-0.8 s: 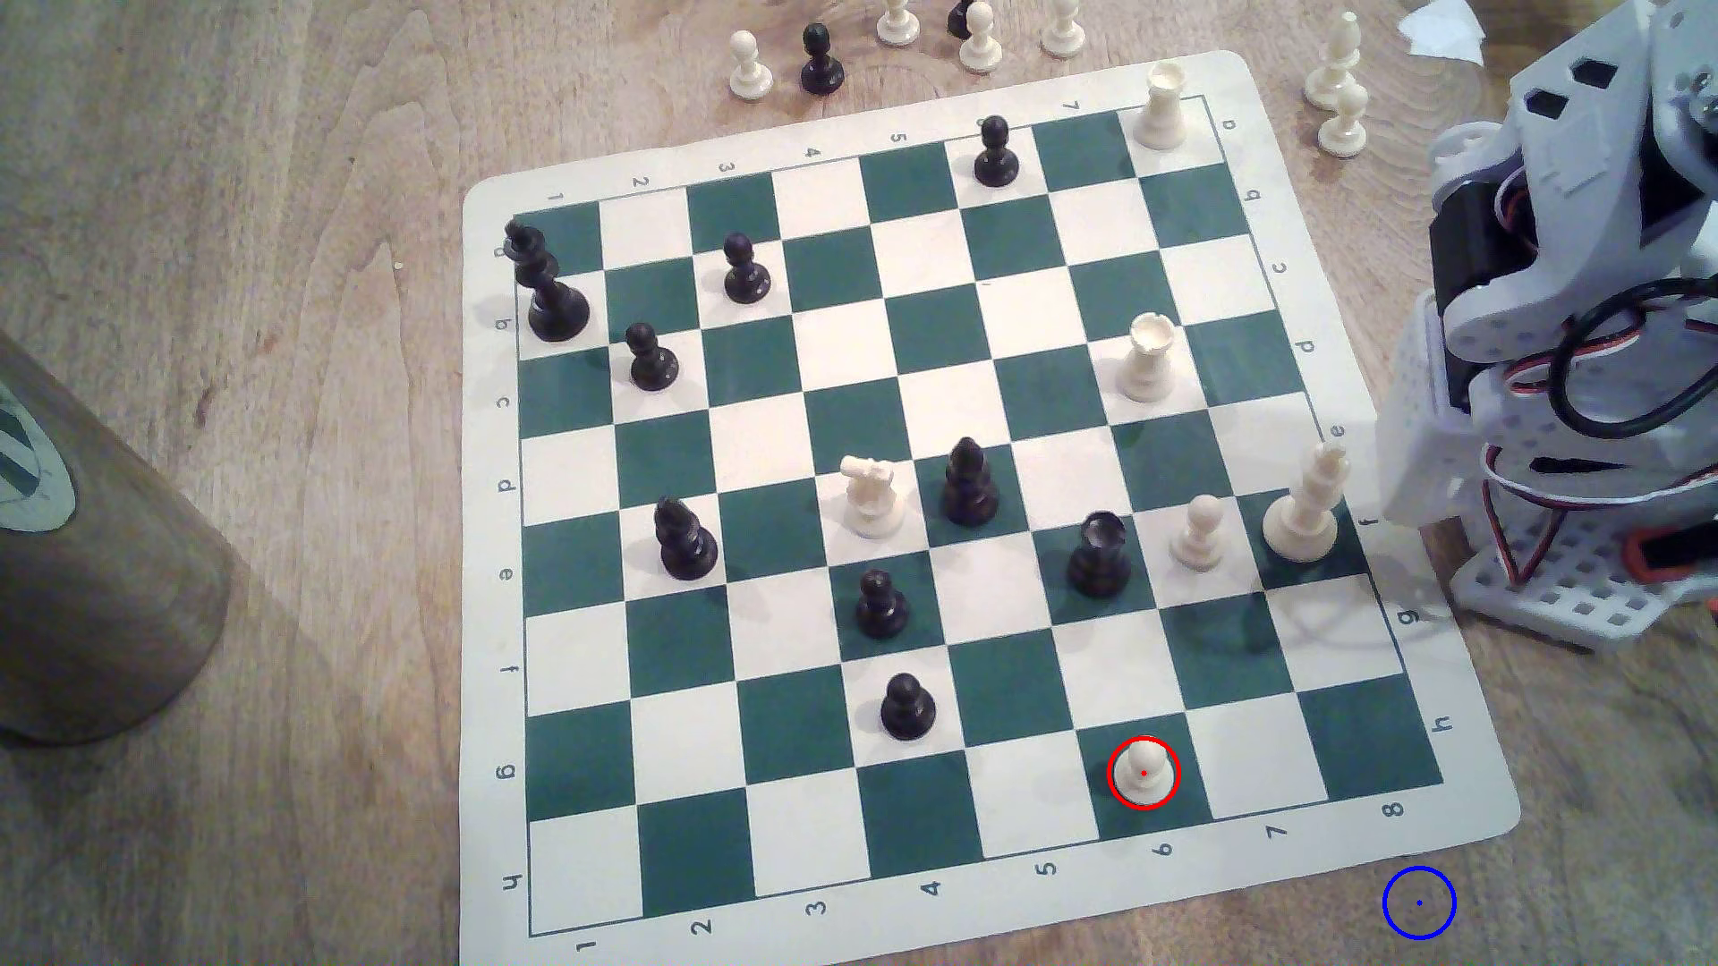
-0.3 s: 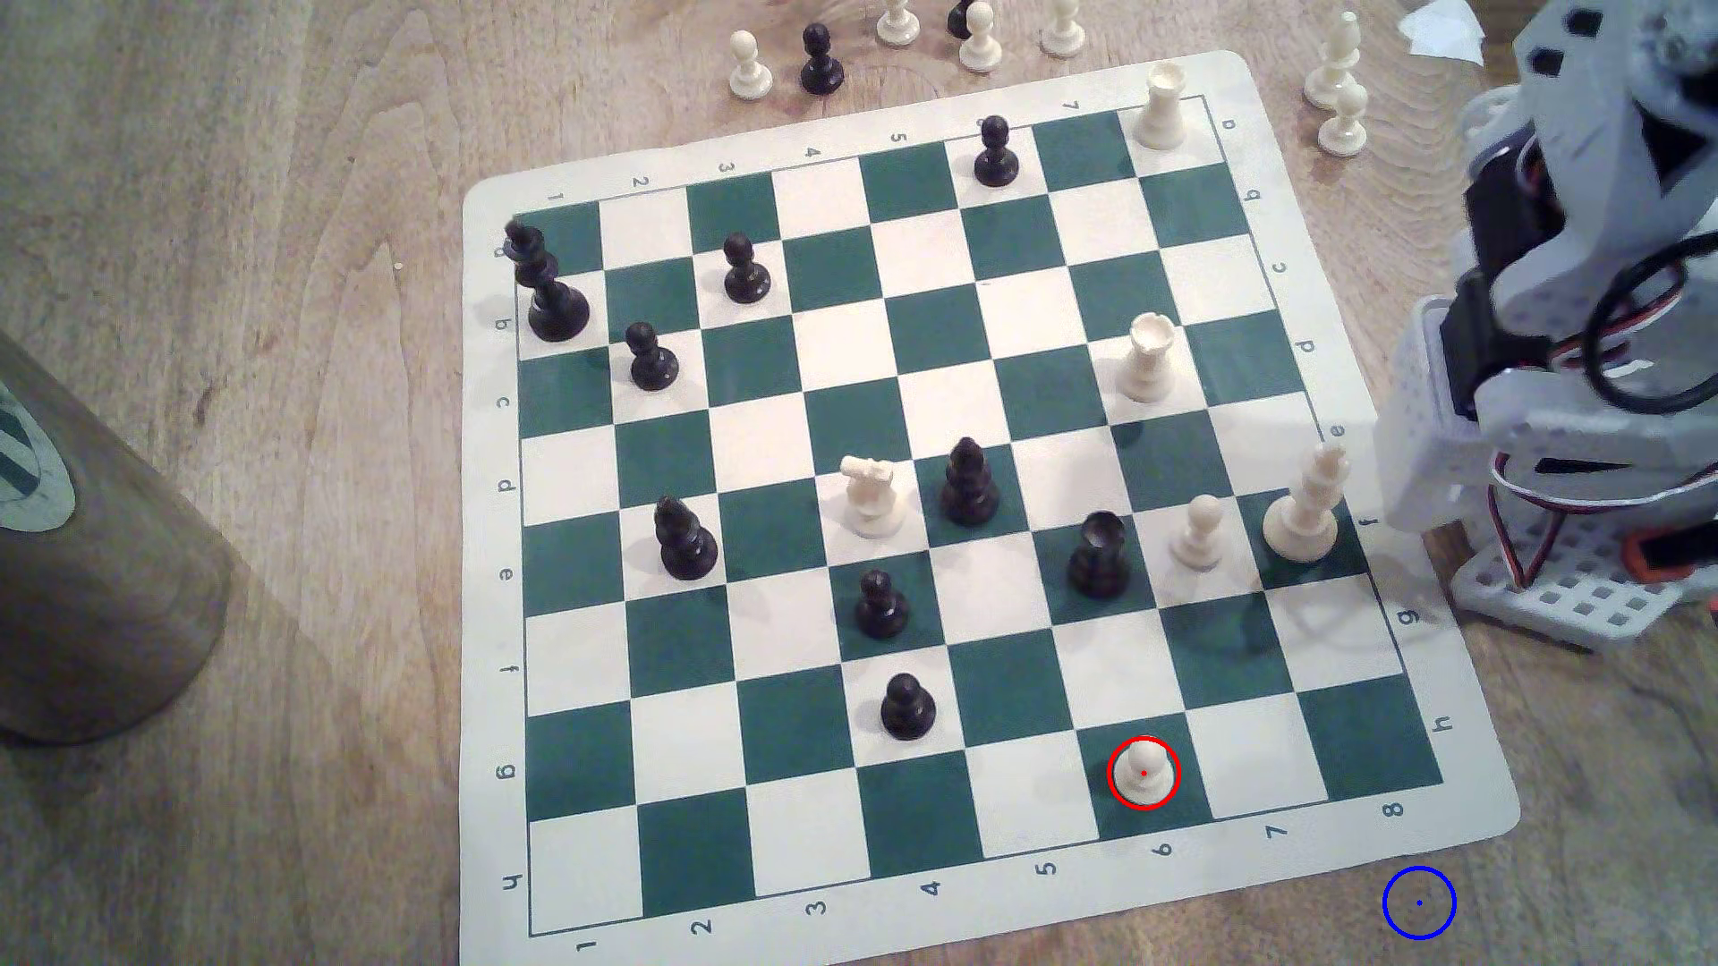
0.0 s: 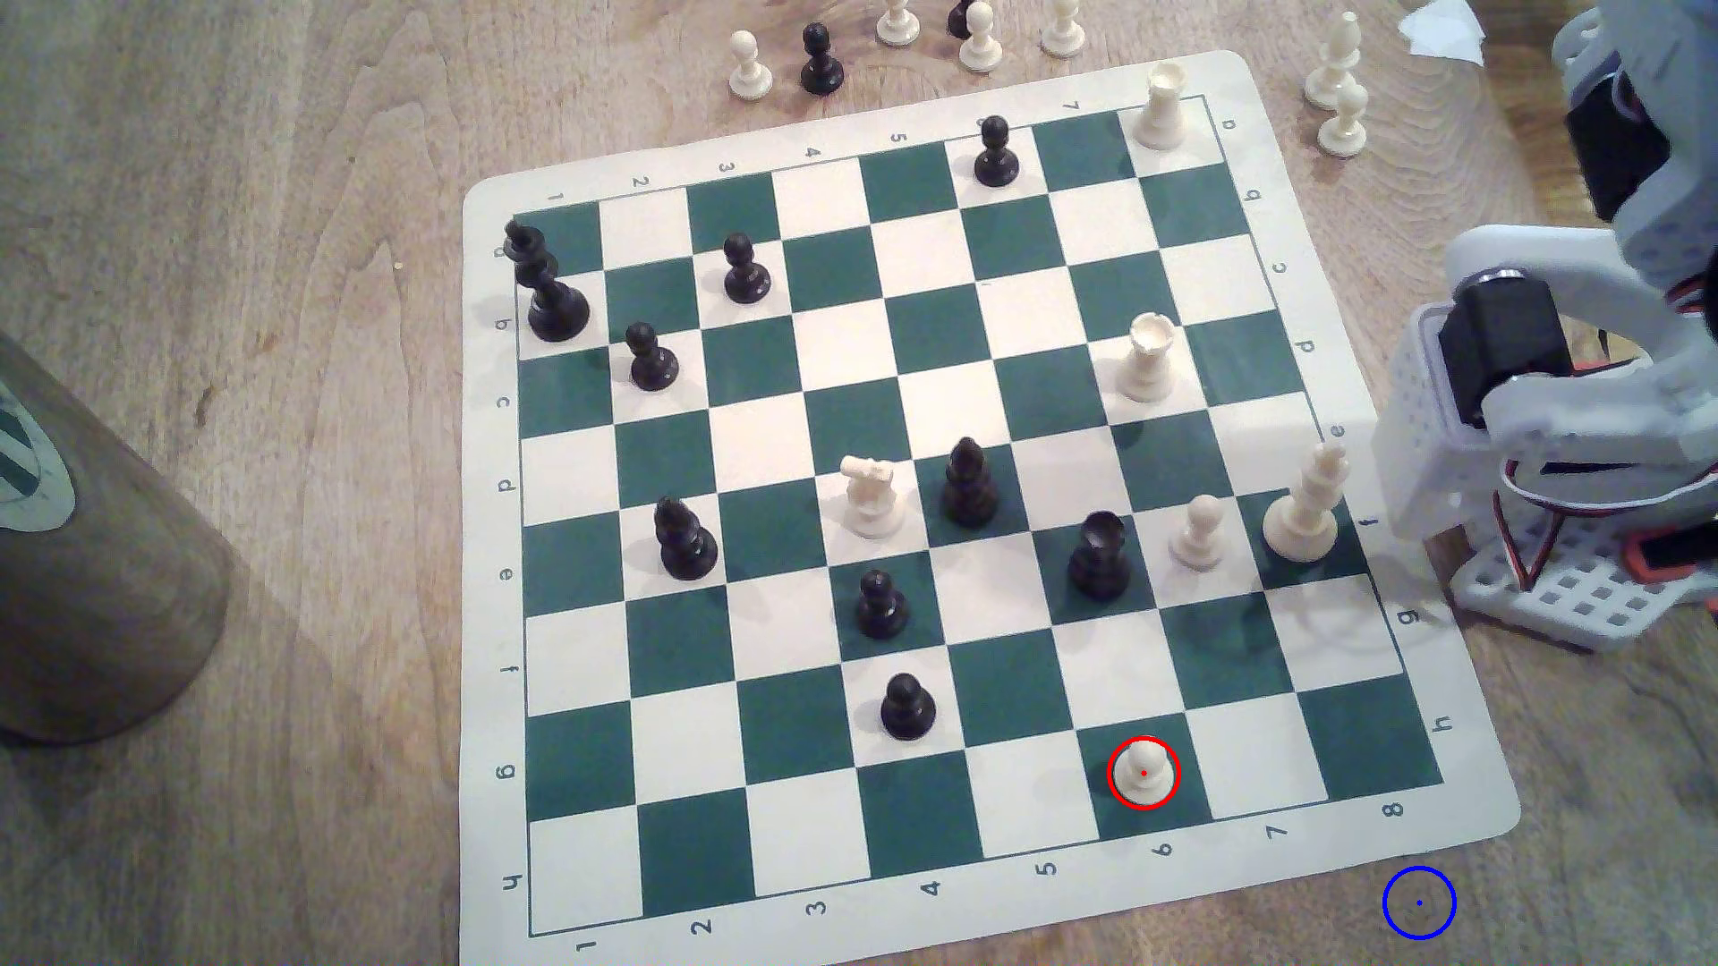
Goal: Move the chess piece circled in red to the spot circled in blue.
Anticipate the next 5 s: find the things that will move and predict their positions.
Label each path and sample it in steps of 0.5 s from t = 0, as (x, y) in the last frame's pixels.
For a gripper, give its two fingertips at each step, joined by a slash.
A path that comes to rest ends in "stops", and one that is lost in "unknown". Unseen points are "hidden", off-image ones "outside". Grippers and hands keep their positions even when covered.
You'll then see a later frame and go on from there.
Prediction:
gripper: outside outside (1202, 325)/(1201, 325) (1334, 589)/(1333, 588) (1324, 690)/(1271, 637) (1281, 749)/(1229, 694) (1231, 756)/(1183, 699) (1178, 756)/(1135, 697) (1151, 772)/(1107, 711) (1162, 796)/(1116, 735) (1156, 802)/(1115, 747)

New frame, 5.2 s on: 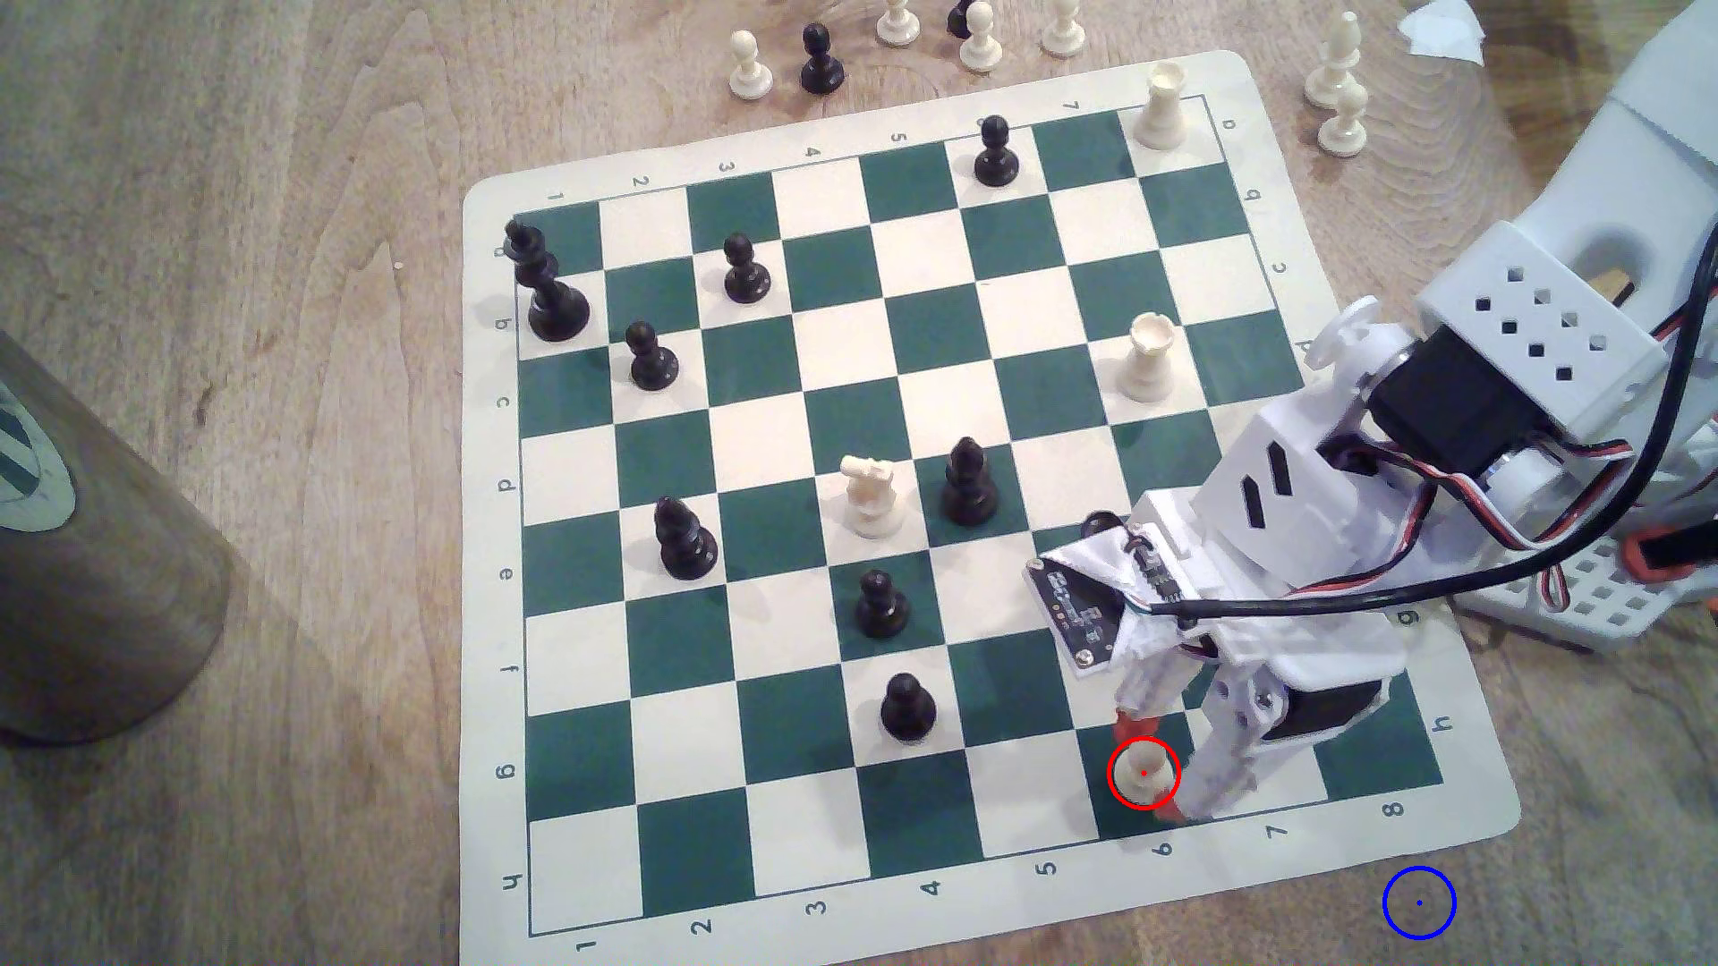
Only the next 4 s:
white pawn: (1144, 773) (1164, 770) (1255, 768) hidden hidden hidden hidden hidden hidden
gripper: (1155, 802)/(1127, 764) (1160, 806)/(1149, 790) (1240, 774)/(1224, 757) (1415, 869)/(1394, 856) outside outside outside/(1471, 959) outside/(1430, 941) (1490, 910)/(1389, 865)

